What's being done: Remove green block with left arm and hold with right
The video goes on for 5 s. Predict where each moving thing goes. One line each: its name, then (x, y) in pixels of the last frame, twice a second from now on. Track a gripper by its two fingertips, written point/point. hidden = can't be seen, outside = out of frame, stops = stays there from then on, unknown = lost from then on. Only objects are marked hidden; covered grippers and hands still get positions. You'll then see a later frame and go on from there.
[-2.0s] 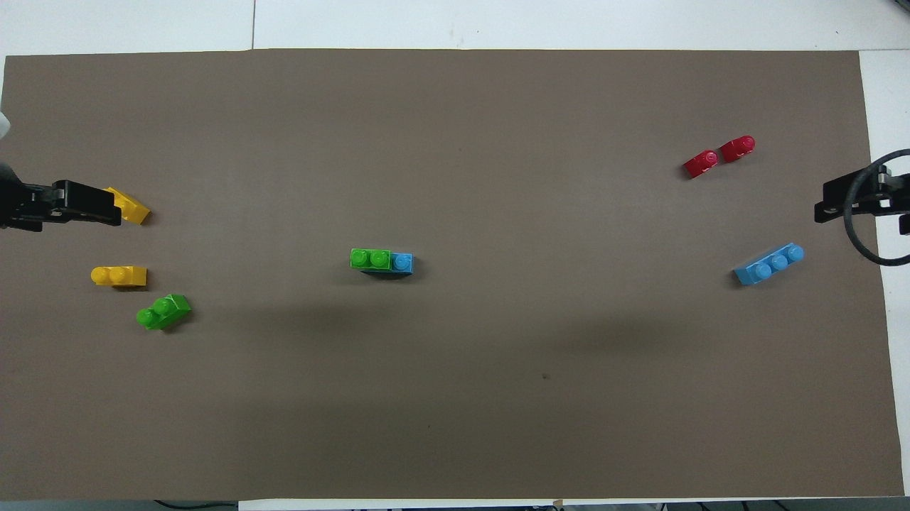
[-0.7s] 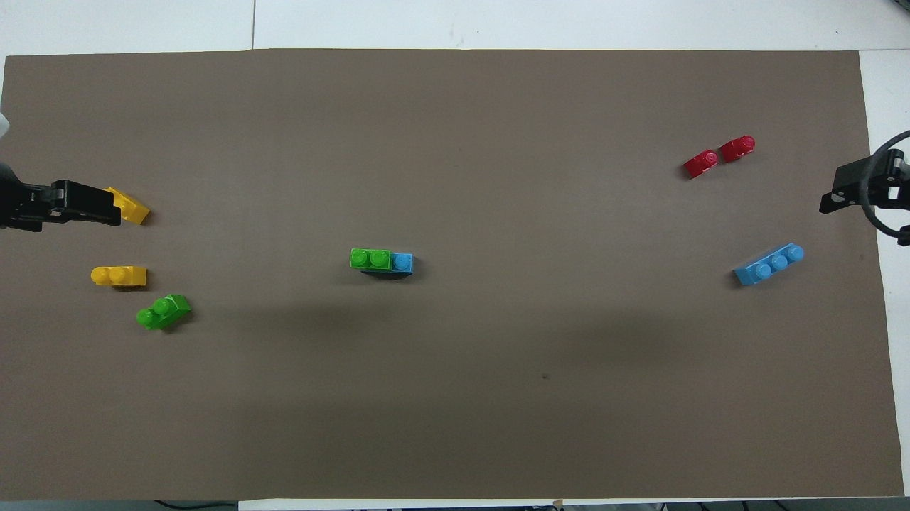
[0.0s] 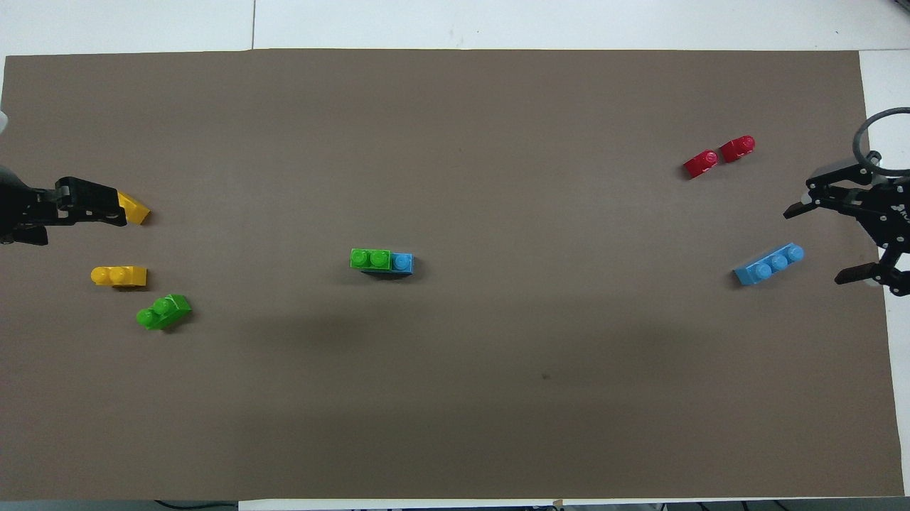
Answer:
robot's left gripper: (138, 211)/(66, 241) (183, 192)/(135, 251) (244, 209)/(226, 278) (273, 228)/(260, 293) (310, 221)/(303, 282) (331, 215)/(327, 272) (336, 201)/(336, 257) (348, 217)/(349, 271) (354, 229)/(356, 282) (359, 237)/(362, 290) (364, 236)/(368, 289)
robot's right gripper: (816, 277)/(773, 214) (749, 273)/(719, 209) (704, 266)/(682, 202) (661, 263)/(643, 202) (615, 259)/(602, 199) (585, 260)/(575, 202) (546, 265)/(540, 210) (492, 269)/(490, 216) (455, 278)/(457, 227) (435, 289)/(438, 239) (423, 295)/(426, 245)

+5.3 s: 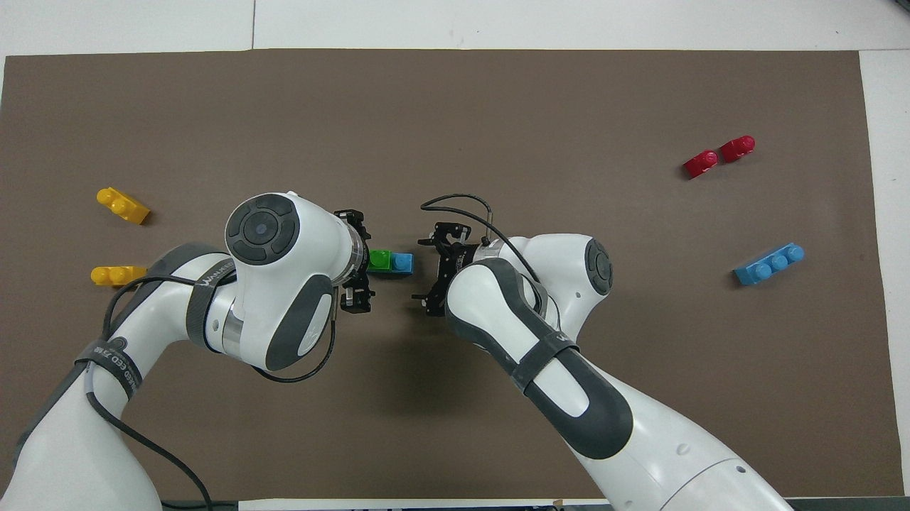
green block: (371, 260) (371, 260) (371, 260) (371, 260) (371, 260) (369, 263) (366, 266) (365, 265) (360, 261) (318, 242) (241, 232)
robot's left gripper: (363, 237)/(368, 290) (362, 239)/(366, 291) (362, 239)/(367, 291) (362, 239)/(366, 291) (362, 239)/(366, 291) (360, 238)/(365, 290) (358, 243)/(361, 295) (358, 252)/(360, 281) (358, 251)/(359, 272) (317, 231)/(318, 254) (235, 219)/(230, 240)
robot's right gripper: (416, 294)/(421, 245) (405, 292)/(411, 242) (400, 292)/(407, 243) (400, 291)/(406, 242) (399, 288)/(404, 246) (393, 278)/(395, 260) stops

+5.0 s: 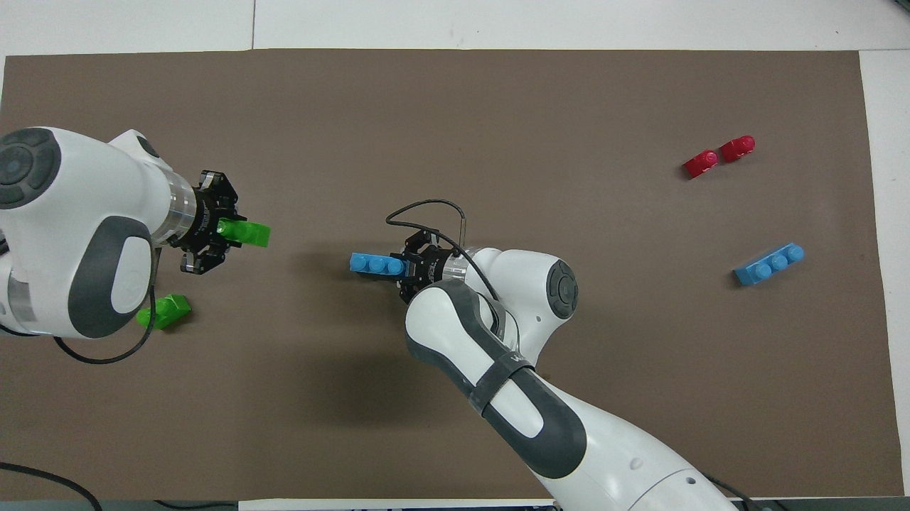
green block: (243, 231) (197, 229) stops
long blue block: (380, 264) (390, 260) (499, 238) (628, 217) (676, 223) (696, 229) stops
robot's left gripper: (237, 219)/(233, 240) (185, 212)/(179, 231) (196, 213)/(187, 230) (198, 215)/(186, 230) (204, 200)/(174, 237) (179, 184)/(144, 227) (135, 166)/(76, 198) (111, 191)/(38, 206) (96, 213)/(17, 220) (107, 235)/(28, 241) (102, 224)/(25, 231)
robot's right gripper: (393, 275)/(395, 257) (418, 263)/(417, 244) (543, 218)/(539, 199) (665, 225)/(659, 205) (705, 229)/(698, 211) (710, 231)/(703, 214) (712, 233)/(705, 216) (713, 237)/(705, 221) (711, 238)/(701, 217) (718, 242)/(694, 197) (742, 235)/(714, 188)

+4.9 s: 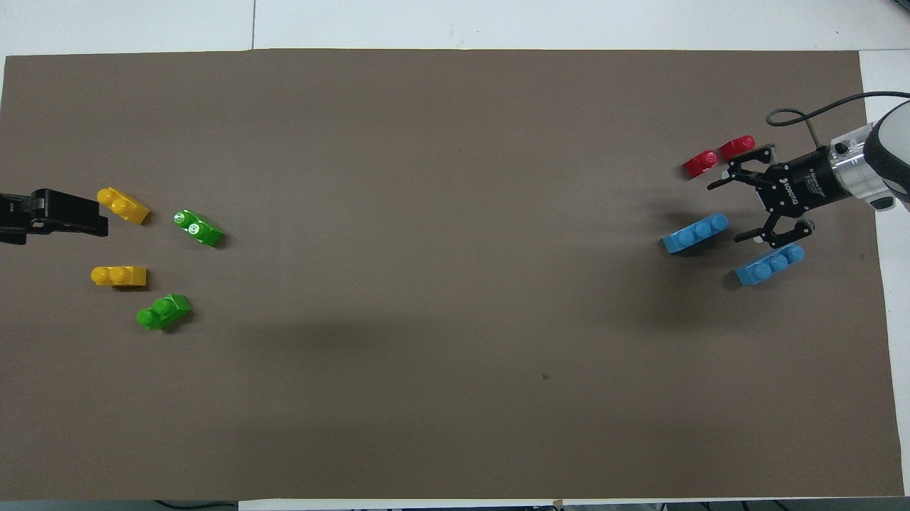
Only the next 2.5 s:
robot's right gripper: (734, 236)/(709, 189) (755, 221)/(716, 175) (789, 207)/(732, 172) (819, 222)/(742, 205) (847, 219)/(768, 224) (875, 211)/(797, 217)

